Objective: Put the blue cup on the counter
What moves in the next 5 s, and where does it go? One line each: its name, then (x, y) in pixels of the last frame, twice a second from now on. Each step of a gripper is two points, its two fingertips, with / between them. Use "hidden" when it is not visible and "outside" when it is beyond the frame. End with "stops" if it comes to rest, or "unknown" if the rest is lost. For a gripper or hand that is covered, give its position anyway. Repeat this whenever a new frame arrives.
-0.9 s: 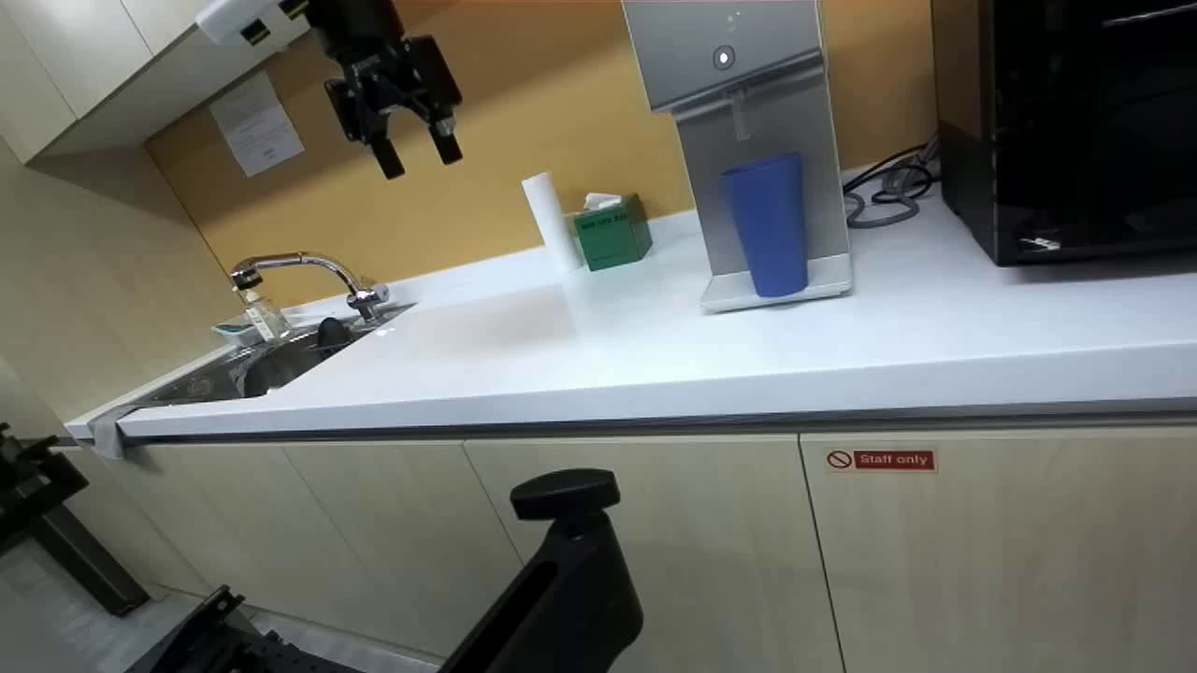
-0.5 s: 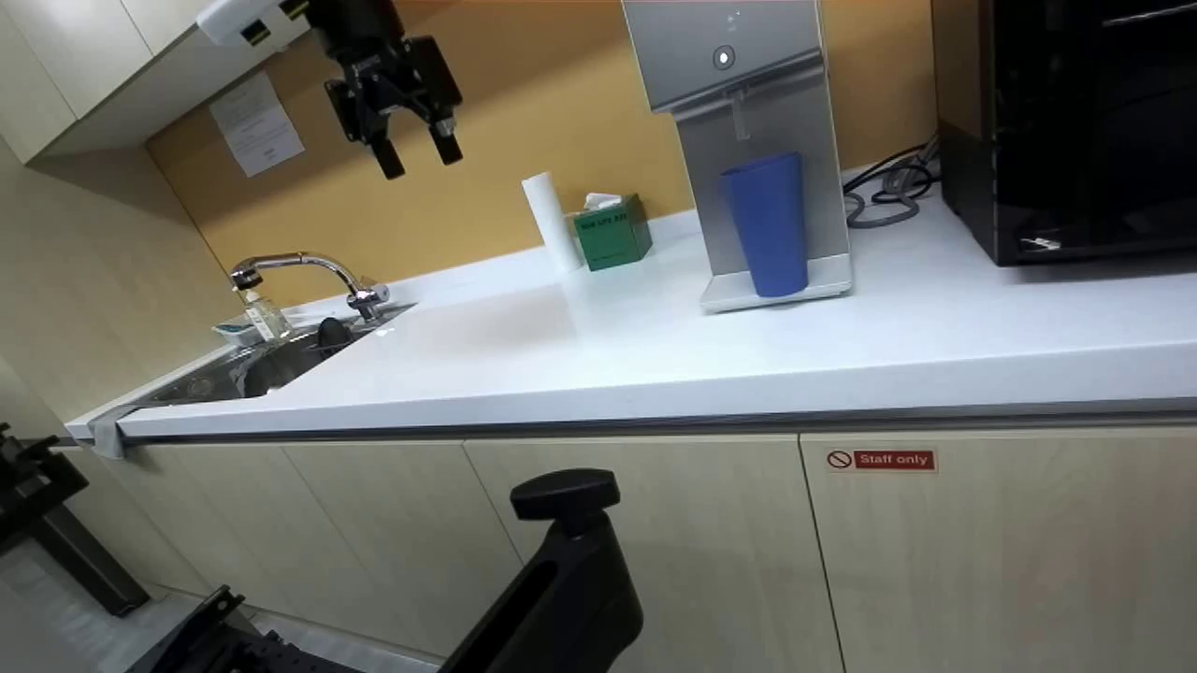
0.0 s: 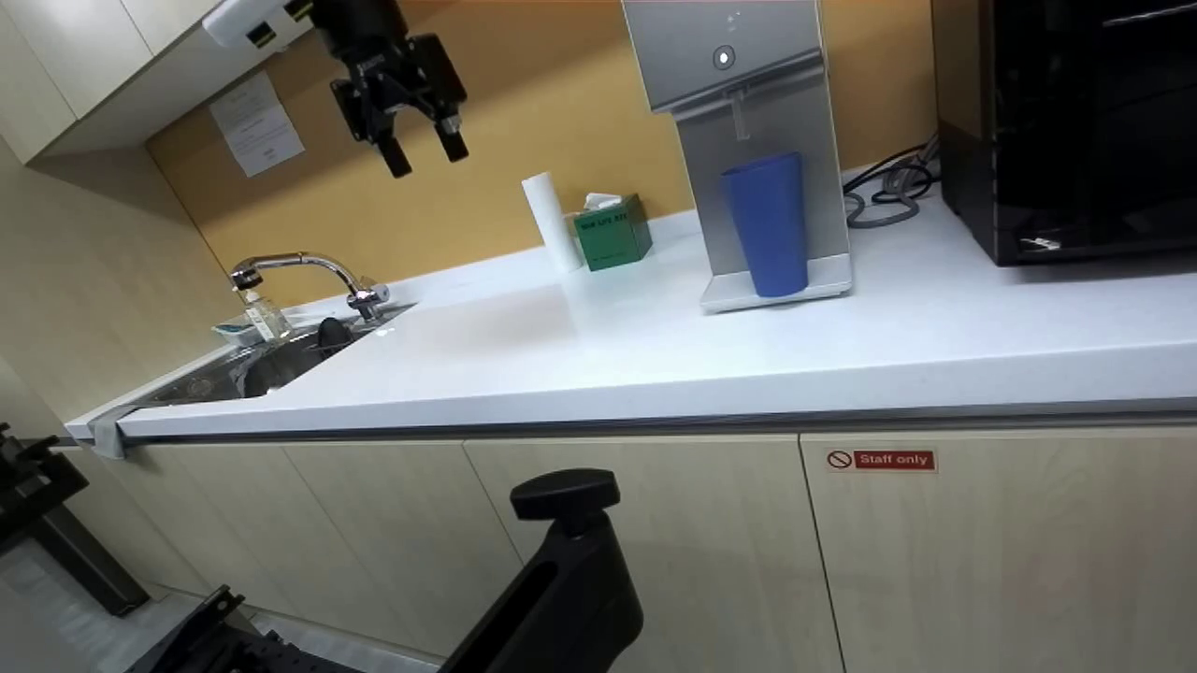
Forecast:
gripper: (461, 159)/(407, 175) (560, 132)/(511, 151) (663, 139)/(613, 152) (687, 145)/(637, 156) (693, 172)/(638, 185) (724, 210)/(666, 221) (751, 204)/(690, 216) (753, 211)/(692, 223) (767, 218)/(705, 229) (773, 197)/(711, 212) (789, 205)/(725, 217)

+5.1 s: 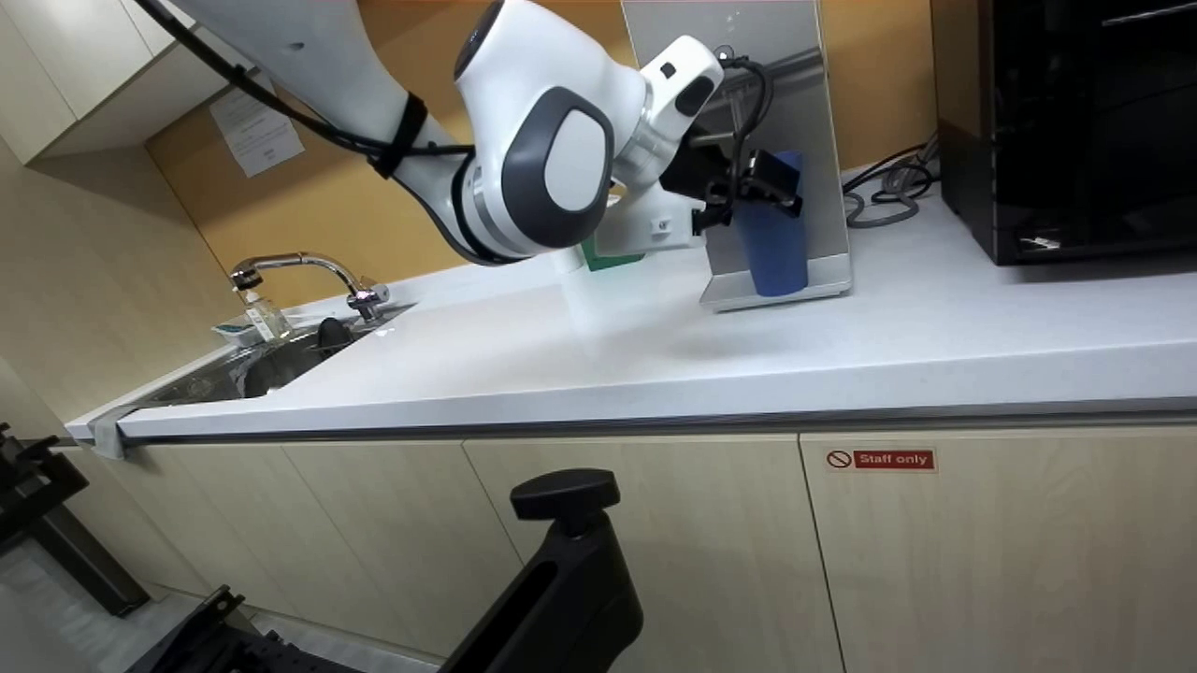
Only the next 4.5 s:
blue cup: (769, 222) (774, 219) (768, 215) (761, 212) (755, 215) (754, 236) (753, 258) (753, 269) stops
gripper: (795, 208)/(731, 220) (803, 210)/(739, 221) (800, 209)/(750, 219) (798, 212)/(746, 223) (778, 199)/(727, 208) (770, 230)/(721, 234) (776, 248)/(726, 250) (786, 260)/(735, 262) (786, 269)/(720, 271) (773, 305)/(710, 301)

